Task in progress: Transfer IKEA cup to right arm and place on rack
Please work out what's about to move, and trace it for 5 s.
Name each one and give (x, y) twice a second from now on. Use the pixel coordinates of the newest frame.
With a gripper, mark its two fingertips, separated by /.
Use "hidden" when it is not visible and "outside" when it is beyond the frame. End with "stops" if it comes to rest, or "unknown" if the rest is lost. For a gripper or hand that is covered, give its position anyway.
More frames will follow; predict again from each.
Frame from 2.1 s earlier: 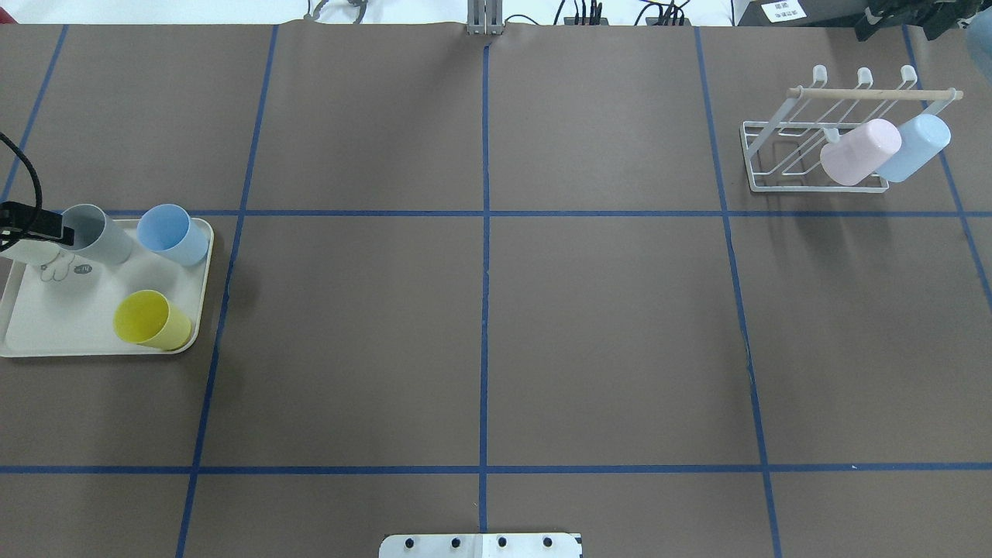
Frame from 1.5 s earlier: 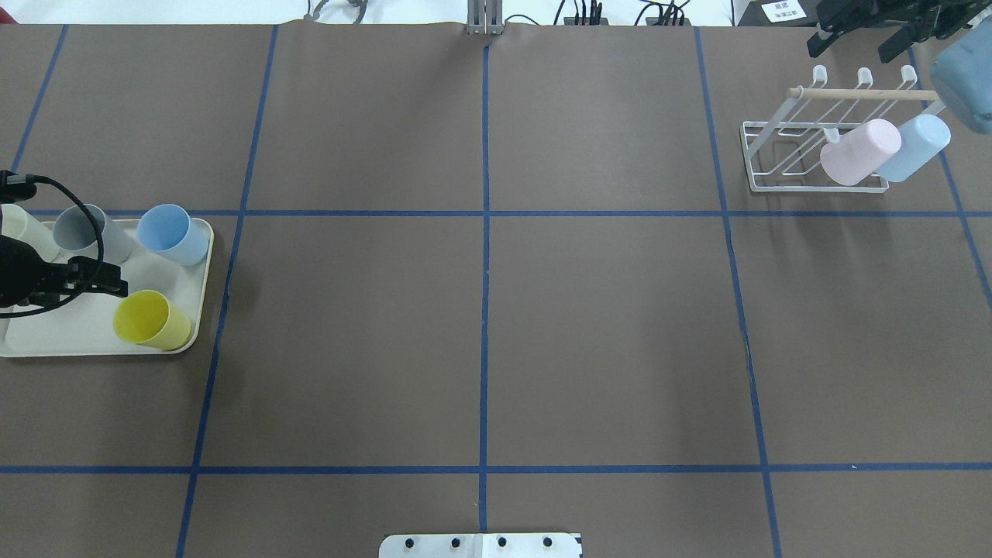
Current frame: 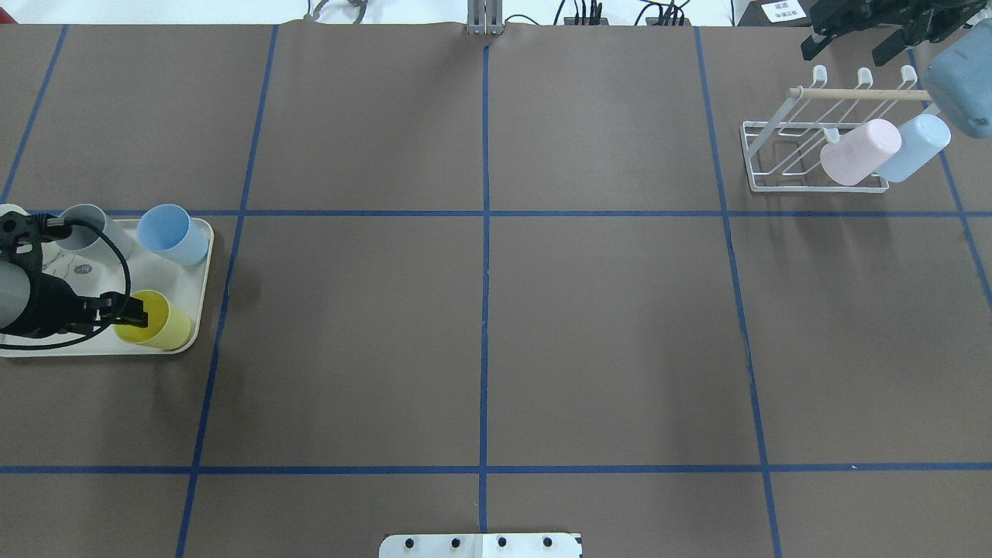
yellow cup: (152, 321) (119, 289) (87, 258) (54, 226) (39, 160) (71, 73) (222, 111) (292, 159) (312, 195) (327, 231) (362, 251)
robot's left gripper: (98, 326)/(146, 320) (126, 323)/(128, 323) (84, 307)/(85, 307) (23, 243)/(25, 242) (6, 133)/(8, 132) (105, 95)/(107, 93) (226, 141)/(226, 139) (283, 184)/(283, 182) (306, 222)/(306, 220) (323, 256)/(323, 254) (356, 278)/(355, 276)
robot's right gripper: (805, 55)/(870, 60) (803, 56)/(869, 61) (800, 57)/(865, 60) (801, 64)/(868, 65) (786, 85)/(855, 88) (767, 99)/(826, 115) (741, 113)/(783, 145) (715, 158)/(737, 192) (679, 191)/(690, 225) (621, 225)/(618, 262) (573, 195)/(564, 246)

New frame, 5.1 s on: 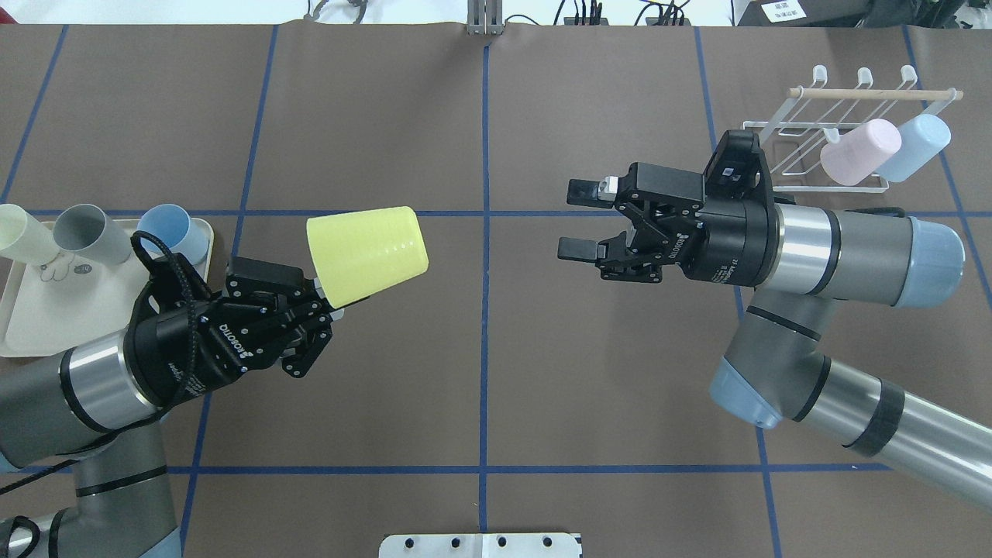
yellow cup: (367, 254) (408, 320) (422, 333) (448, 325) (462, 321) (466, 320) (470, 319) (476, 318) (478, 316) stops
robot's left gripper: (365, 283)/(364, 281) (404, 350)/(403, 348) (415, 357)/(414, 356) (438, 351)/(438, 349) (452, 346)/(452, 344) (455, 345)/(454, 343) (459, 344)/(458, 342) (464, 342)/(463, 340) (466, 342)/(466, 340) stops
robot's right gripper: (568, 194)/(559, 245) (549, 223)/(546, 266) (526, 246)/(526, 285) (519, 251)/(520, 288) (509, 257)/(510, 293) (507, 262)/(508, 298) (506, 273)/(508, 307) (506, 277)/(507, 311) (505, 279)/(506, 313) stops

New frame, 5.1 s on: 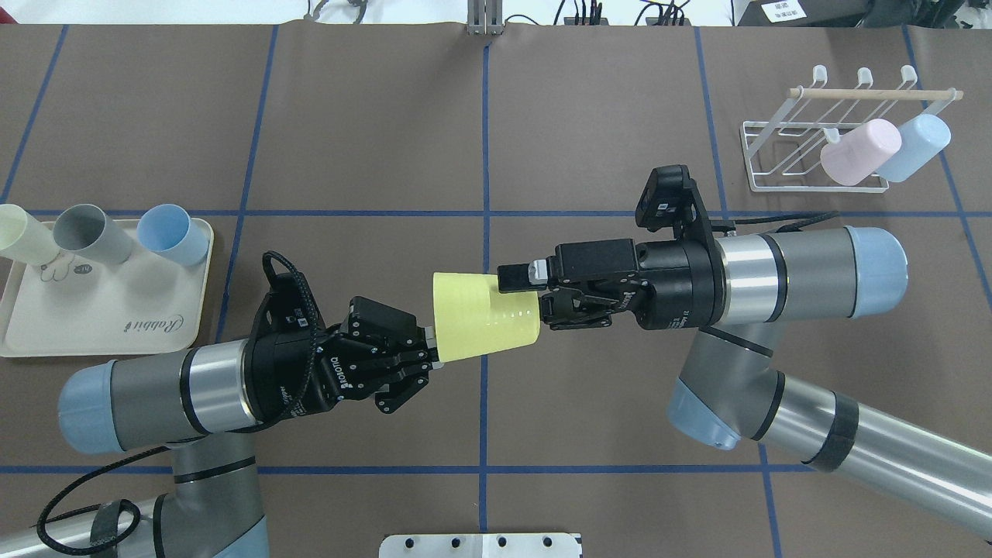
yellow cup: (485, 316) (484, 315) (486, 309) (516, 277) (545, 246) (604, 174) (666, 128) (727, 98) (746, 100) (765, 102) (783, 83)
robot's left gripper: (473, 340)/(473, 339) (473, 340)/(473, 338) (470, 355)/(463, 318) (456, 351)/(441, 288) (436, 306)/(418, 242) (421, 278)/(407, 219) (424, 279)/(421, 226) (403, 226)/(416, 182) (350, 194)/(395, 163) (280, 155)/(336, 136) (254, 146)/(311, 130)
robot's right gripper: (497, 281)/(499, 310) (495, 281)/(498, 307) (495, 278)/(498, 301) (503, 276)/(504, 299) (544, 231)/(545, 256) (617, 135)/(623, 165) (681, 83)/(695, 114) (729, 59)/(749, 90) (747, 76)/(770, 102) (765, 82)/(789, 108) (783, 47)/(810, 69)

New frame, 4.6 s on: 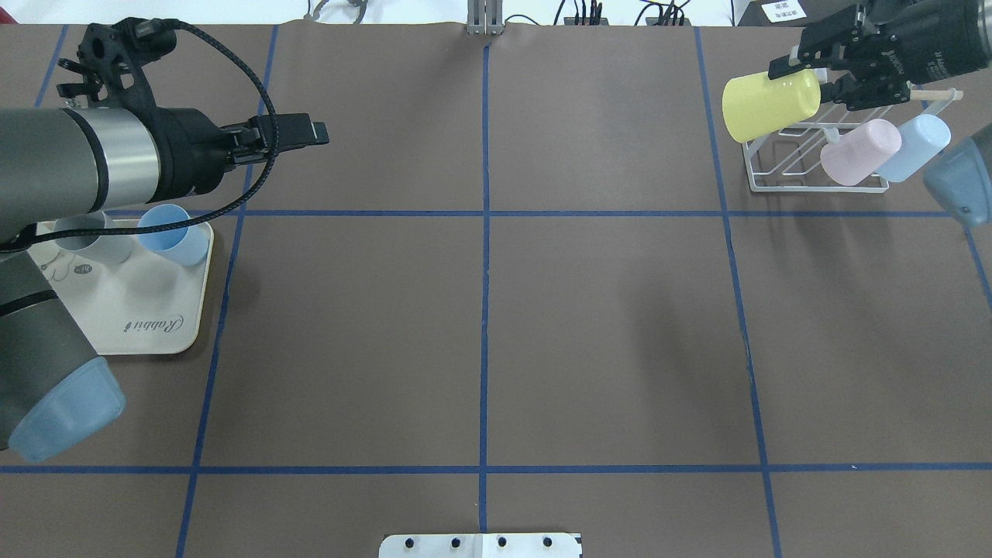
yellow cup: (770, 102) (792, 83) (823, 86) (851, 122) (875, 165) (869, 151) (860, 134) (860, 118) (859, 110) (847, 112) (837, 116)
robot's left gripper: (266, 150)/(323, 133) (250, 142)/(307, 127) (221, 126)/(283, 116) (169, 118)/(238, 120) (107, 112)/(180, 119) (76, 99)/(151, 109) stops
robot's right gripper: (768, 74)/(793, 100) (791, 44)/(821, 62) (822, 72)/(865, 75) (835, 126)/(883, 124) (850, 147)/(901, 141) (844, 133)/(895, 126) (838, 117)/(885, 111) (838, 103)/(883, 98) (842, 90)/(886, 85) (825, 98)/(869, 93) (817, 101)/(859, 95)

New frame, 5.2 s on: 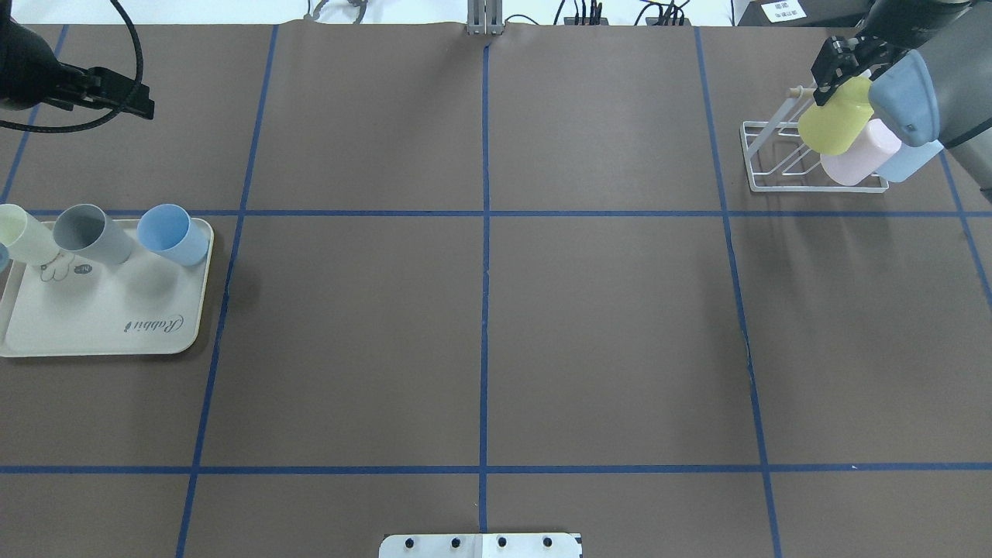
yellow cup: (837, 116) (838, 115) (834, 105) (834, 108) (834, 111) (829, 121) (827, 129) (828, 132) (819, 146) (814, 155) (814, 155)
robot's left gripper: (74, 101)/(148, 110) (74, 102)/(148, 111) (74, 102)/(149, 111) (76, 101)/(150, 111) (76, 101)/(150, 110) (75, 101)/(149, 110) (76, 101)/(150, 110) (76, 101)/(151, 110) (76, 102)/(150, 111) (72, 105)/(146, 115) (33, 127)/(107, 142)
robot's right gripper: (817, 101)/(860, 95) (818, 100)/(860, 94) (814, 89)/(857, 83) (816, 91)/(858, 85) (814, 95)/(857, 89) (812, 102)/(854, 96) (805, 115)/(846, 109) (807, 119)/(848, 112) (803, 116)/(851, 108) (799, 106)/(858, 97) (794, 89)/(855, 79)

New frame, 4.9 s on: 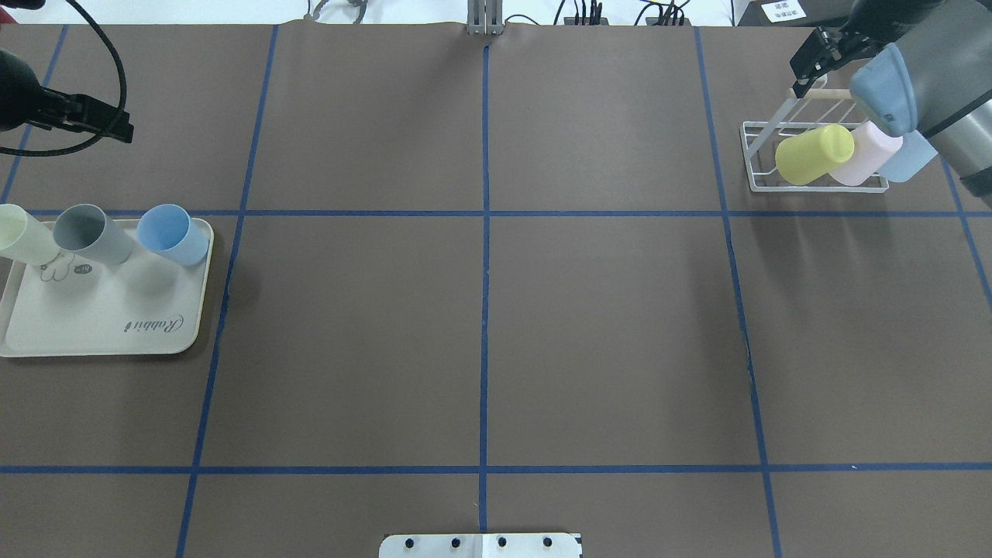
robot's left gripper: (42, 124)/(115, 139) outside/(35, 155) outside outside outside outside outside outside/(8, 229) outside/(5, 236) outside outside
robot's right gripper: (795, 91)/(855, 81) (780, 70)/(844, 66) (754, 65)/(821, 72) (720, 74)/(788, 88) (705, 79)/(775, 96) stops

